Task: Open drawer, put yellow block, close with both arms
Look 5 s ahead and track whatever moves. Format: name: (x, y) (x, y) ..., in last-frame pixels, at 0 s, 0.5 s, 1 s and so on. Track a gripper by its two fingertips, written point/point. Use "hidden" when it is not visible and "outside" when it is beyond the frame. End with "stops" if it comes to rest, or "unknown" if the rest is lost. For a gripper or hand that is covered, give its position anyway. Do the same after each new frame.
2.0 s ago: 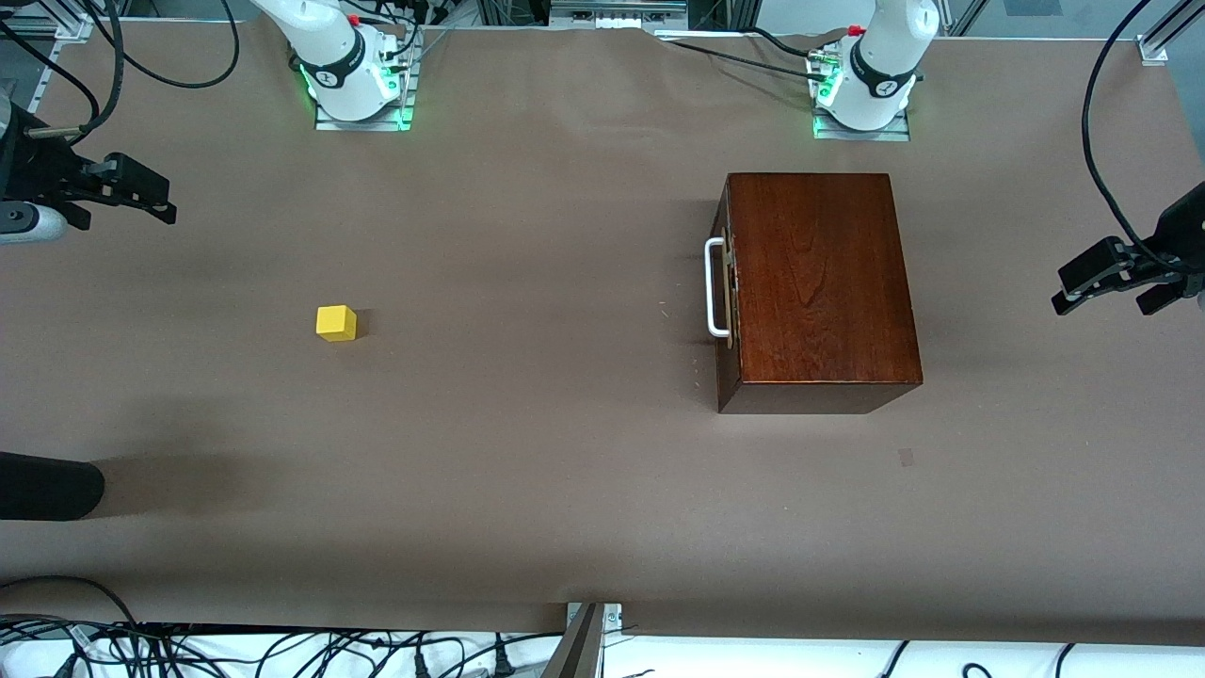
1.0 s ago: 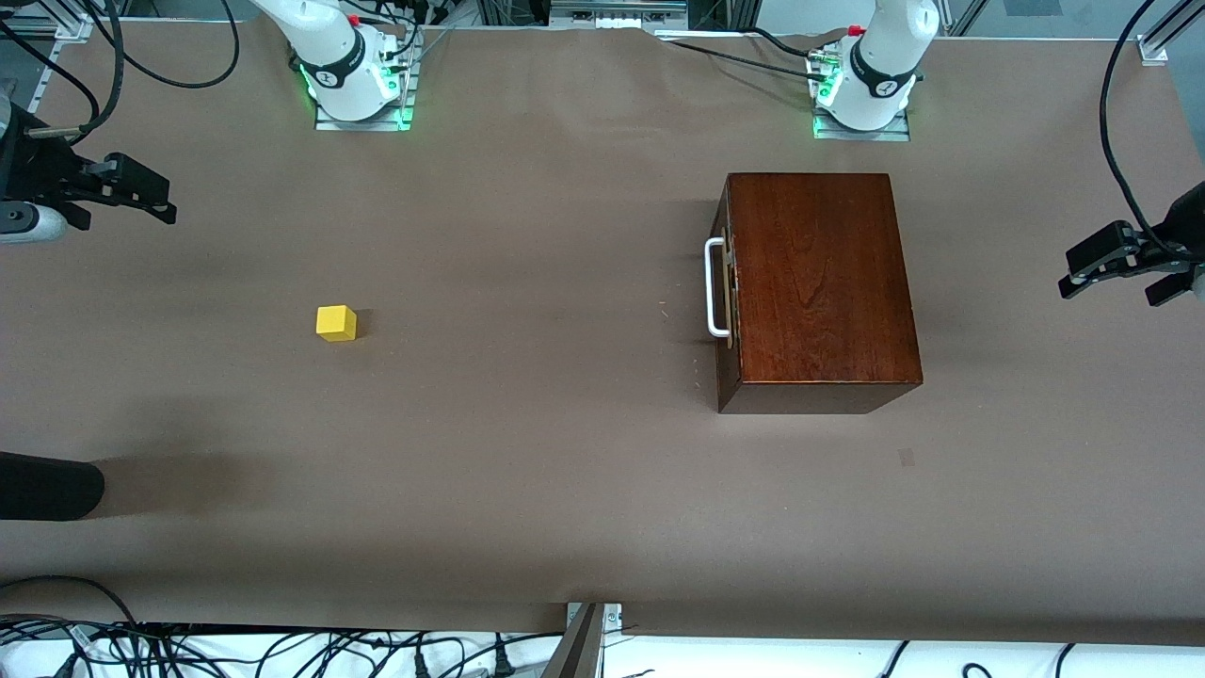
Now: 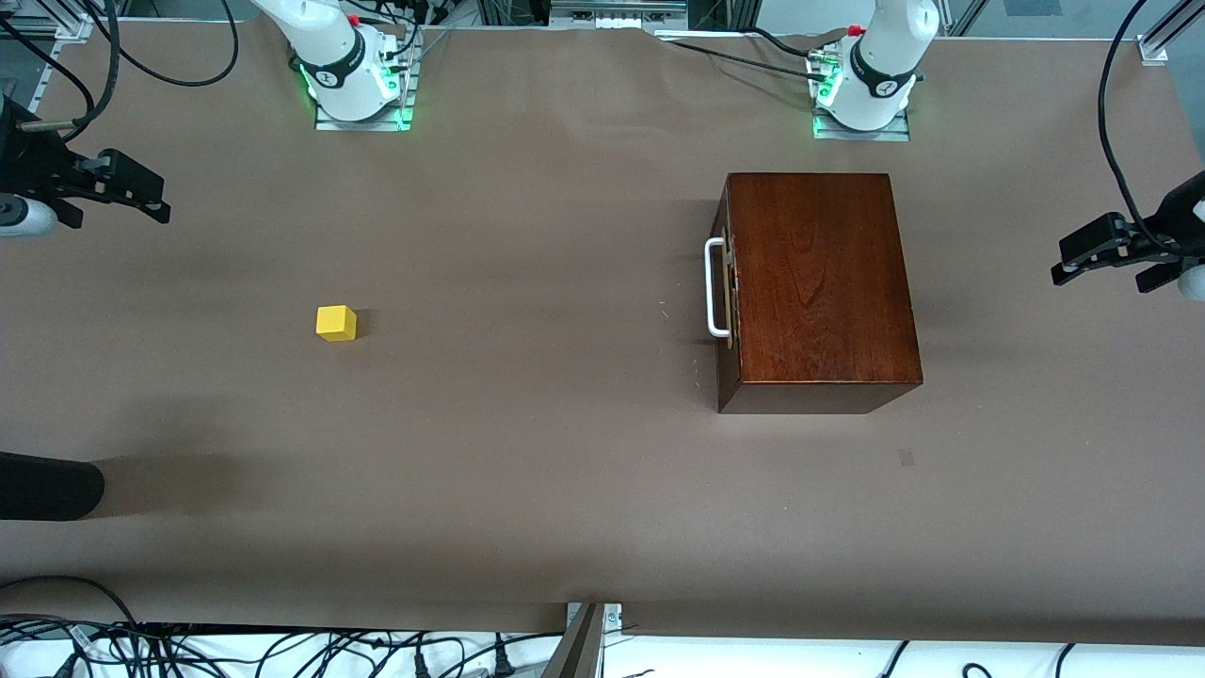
robot's left gripper: (1058, 276)/(1137, 283) (1062, 276)/(1145, 282) (1057, 276)/(1140, 283) (1054, 276)/(1138, 283) (1053, 275)/(1136, 282) (1037, 273)/(1120, 283) (997, 266)/(1077, 279) (854, 256)/(930, 260) (718, 266)/(785, 263) (660, 263)/(719, 259) (664, 266)/(718, 264)
robot's right gripper: (85, 221)/(165, 217) (82, 209)/(163, 205) (92, 212)/(173, 206) (93, 212)/(174, 207) (120, 240)/(196, 235) (146, 259)/(217, 254) (157, 267)/(227, 262) (157, 268)/(227, 263) (163, 275)/(232, 270) (175, 285)/(241, 280) (212, 307)/(273, 302)

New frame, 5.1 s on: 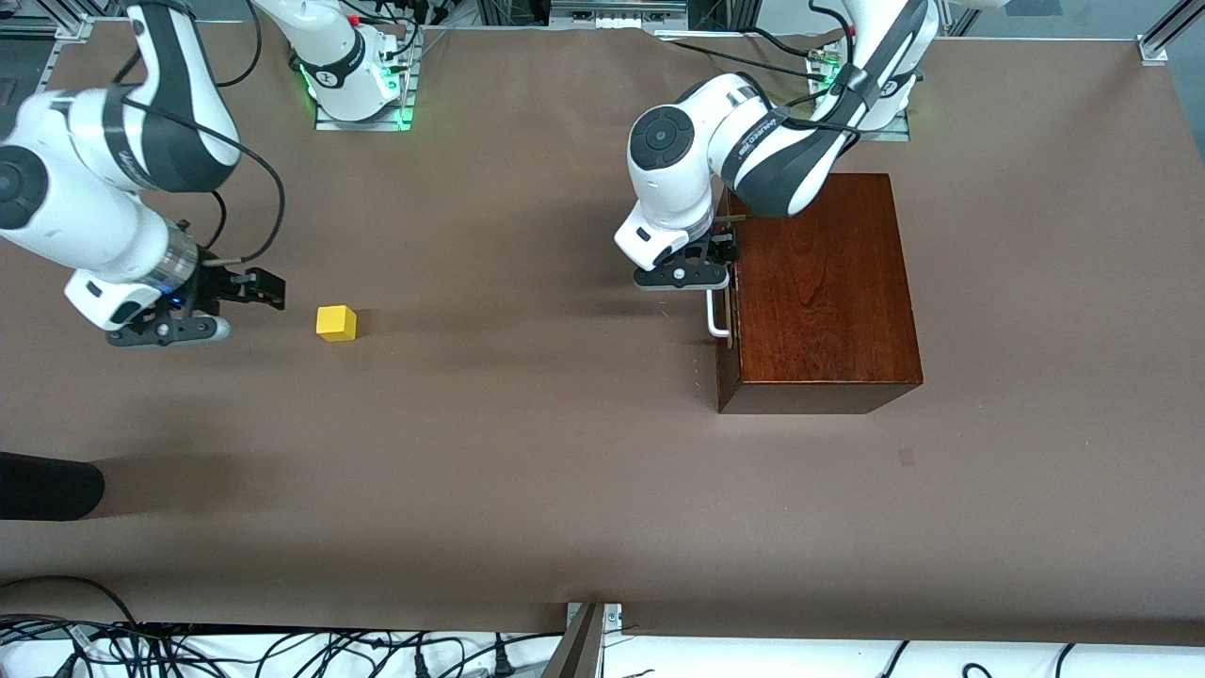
yellow block: (337, 324) (337, 324) (337, 324) (337, 324) (337, 324) (337, 324) (337, 324) (337, 324) (335, 326) (311, 333) (293, 325)
wooden drawer with white handle: (804, 292) (804, 292) (804, 292) (802, 292) (791, 292) (767, 292) (744, 292) (728, 292) stops
robot's left gripper: (664, 268)/(718, 266) (658, 274)/(710, 274) (660, 279)/(713, 280) (659, 281)/(711, 282) (649, 278)/(700, 277) (618, 269)/(669, 268) (593, 263)/(644, 261) (580, 260)/(631, 258) (582, 253)/(634, 250) (606, 213)/(666, 204) (707, 197)/(777, 182)
robot's right gripper: (220, 310)/(280, 305) (273, 327)/(328, 322) (291, 326)/(342, 321) (300, 333)/(349, 329) (302, 333)/(350, 330) (303, 333)/(351, 330) (306, 329)/(353, 326) (318, 328)/(346, 327) (316, 332)/(344, 331) (294, 339)/(325, 338) (256, 335)/(291, 333)

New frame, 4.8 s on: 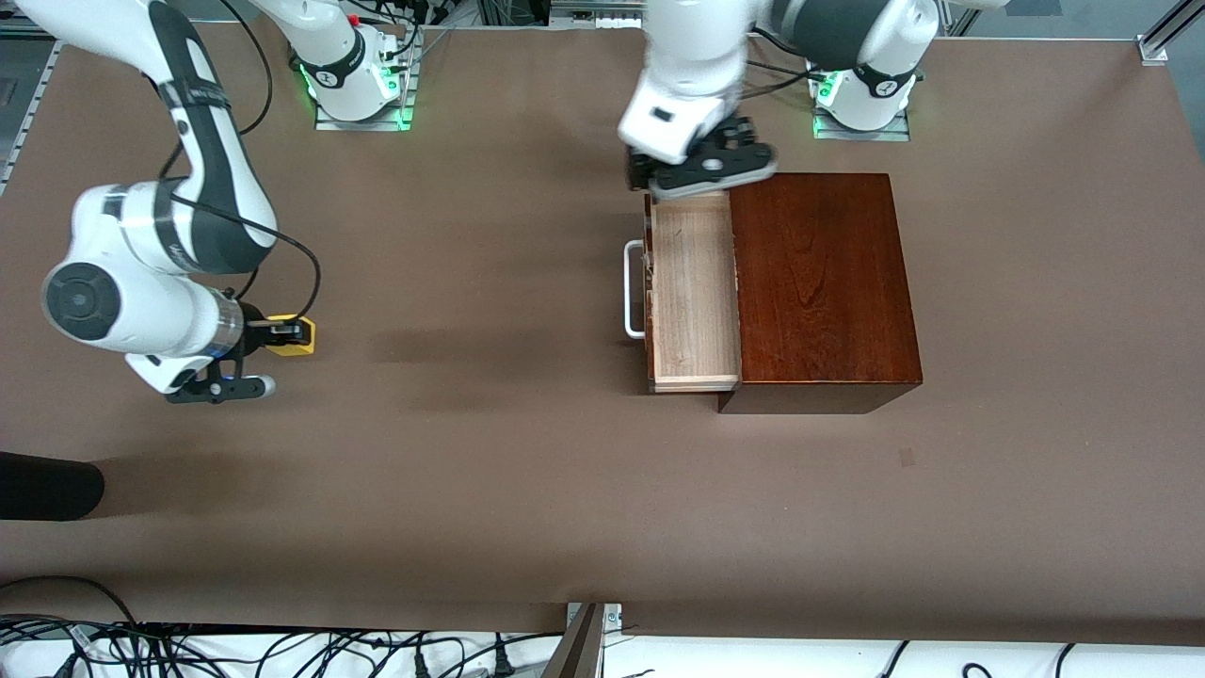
yellow block: (292, 335) (294, 311) (419, 268) (556, 236) (656, 222) (669, 244) (682, 266) (692, 282) stops
robot's left gripper: (655, 198)/(720, 183) (805, 185)/(880, 173) (1003, 199)/(1080, 194) (994, 226)/(1066, 223) stops
robot's right gripper: (271, 341)/(303, 339) (268, 317)/(305, 317) (394, 270)/(433, 274) (538, 237)/(575, 244) (632, 220)/(666, 231) (664, 236)/(691, 255) (677, 267)/(679, 297) (690, 266)/(690, 296) (684, 273)/(684, 302) (685, 262)/(686, 302) (683, 255)/(685, 304)

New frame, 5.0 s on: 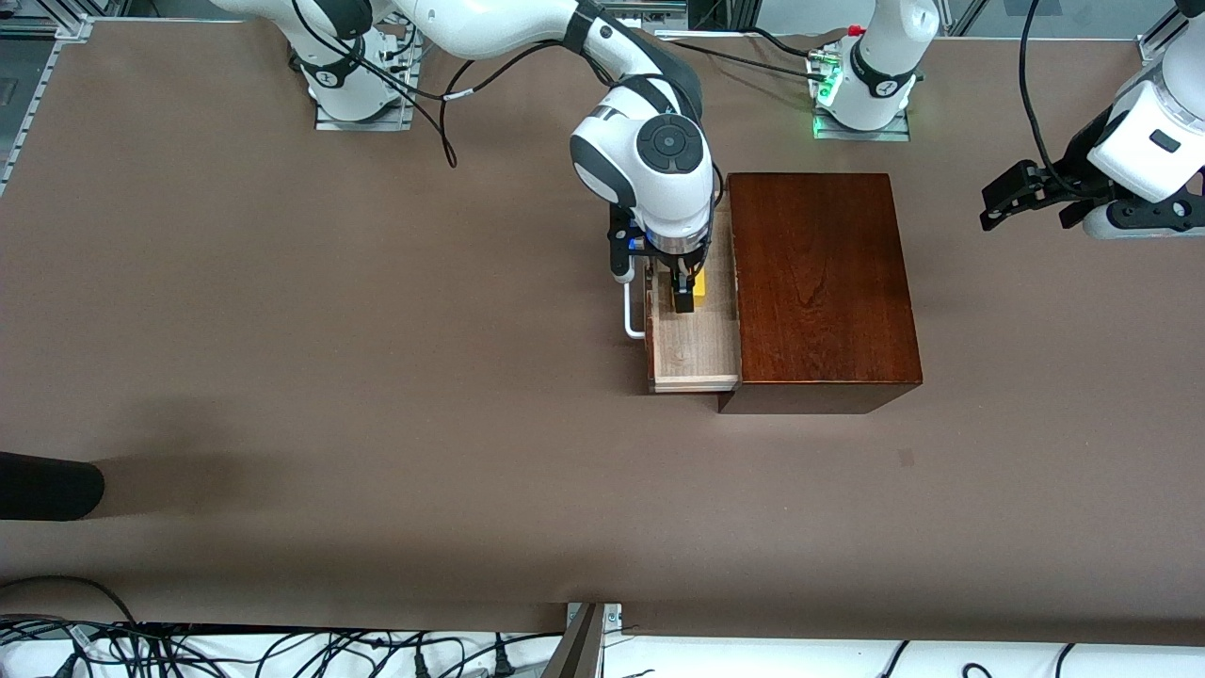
robot's left gripper: (986, 222)/(1059, 220) (986, 222)/(1060, 220) (961, 220)/(1034, 216) (853, 236)/(923, 224) (720, 245)/(784, 226) (612, 253)/(665, 223) (573, 302)/(614, 264) (582, 315)/(604, 291) (602, 306)/(602, 305) (616, 304)/(616, 304) (635, 303)/(635, 302)
robot's right gripper: (682, 254)/(685, 304) (676, 236)/(682, 289) (599, 169)/(625, 226) (424, 188)/(470, 238) (231, 194)/(291, 228) (170, 198)/(241, 214) (165, 206)/(237, 211) (132, 195)/(203, 191) (130, 218)/(204, 210) (160, 248)/(230, 238) (148, 247)/(218, 238)

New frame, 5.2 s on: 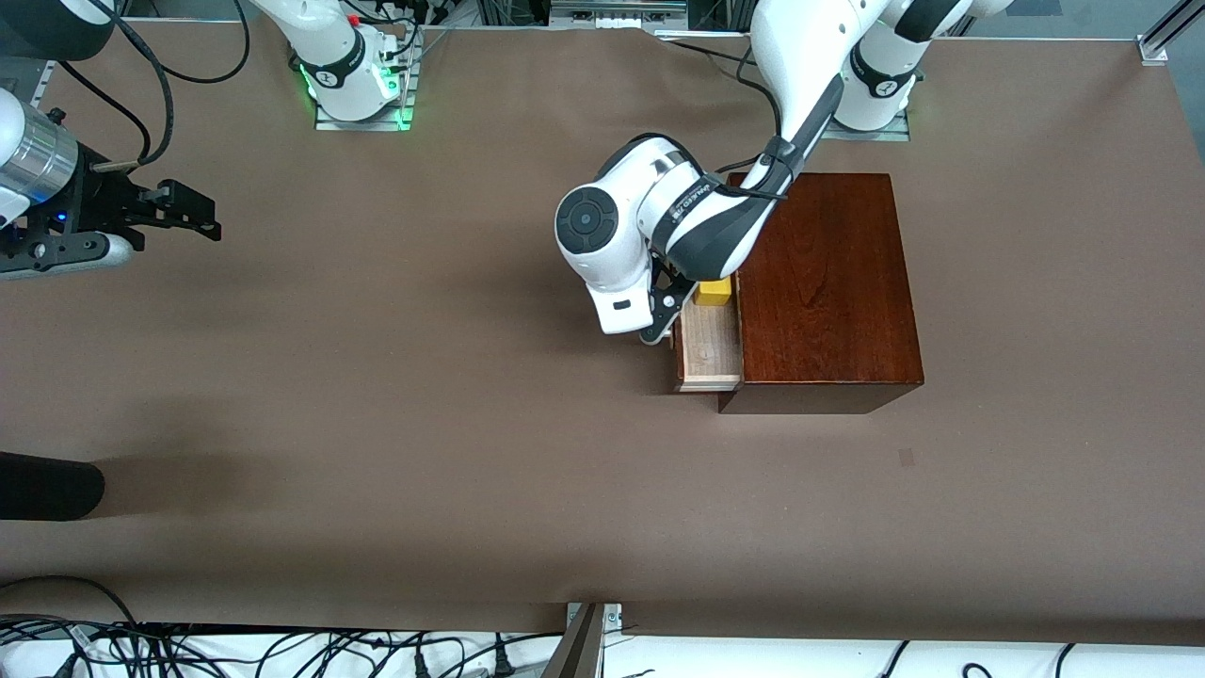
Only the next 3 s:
wooden drawer with white handle: (751, 292) (791, 292) (803, 292) stops
robot's left gripper: (641, 301)/(641, 301) (681, 309)/(682, 309) (697, 314)/(698, 313) (675, 300)/(696, 277) (762, 282)/(820, 245) (892, 247)/(963, 226) (980, 240)/(1053, 234)
robot's right gripper: (145, 243)/(216, 234) (122, 234)/(196, 224) stops

